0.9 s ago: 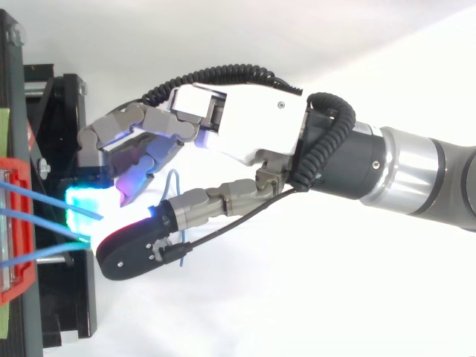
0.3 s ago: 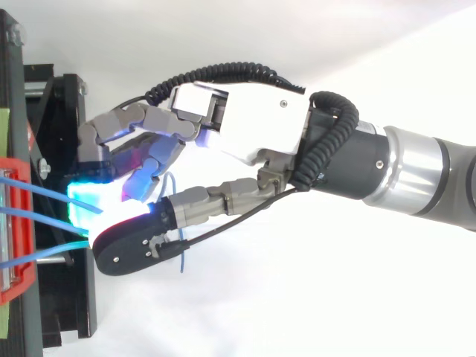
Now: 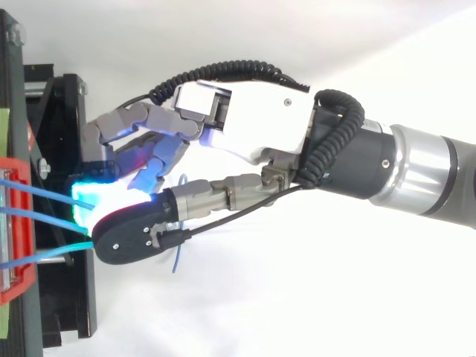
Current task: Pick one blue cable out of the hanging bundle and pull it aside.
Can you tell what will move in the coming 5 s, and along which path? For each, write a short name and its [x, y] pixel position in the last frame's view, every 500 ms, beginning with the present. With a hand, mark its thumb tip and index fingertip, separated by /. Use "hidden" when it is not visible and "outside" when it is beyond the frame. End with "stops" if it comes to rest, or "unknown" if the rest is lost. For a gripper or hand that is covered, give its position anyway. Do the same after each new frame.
blue cable: [61, 198] [64, 200] [67, 201] [69, 201] [70, 197] [71, 198] [73, 200] [67, 197] [67, 196] [79, 204] [87, 209]
blue cable: [52, 221] [54, 221] [57, 221] [58, 222] [58, 223] [59, 227] [59, 231] [58, 226] [58, 225] [70, 227] [76, 222]
blue cable: [57, 251] [58, 253] [59, 255] [60, 257] [61, 258] [62, 258] [62, 257] [62, 257] [62, 257] [71, 256] [76, 248]
robot hand with glowing fingertips: [94, 229]/[91, 226] [99, 237]/[93, 227] [104, 245]/[96, 229] [106, 246]/[98, 229] [106, 243]/[102, 229] [110, 247]/[104, 231] [114, 251]/[106, 233] [107, 236]/[104, 229] [106, 235]/[105, 229] [134, 239]/[133, 230] [150, 244]/[149, 234]

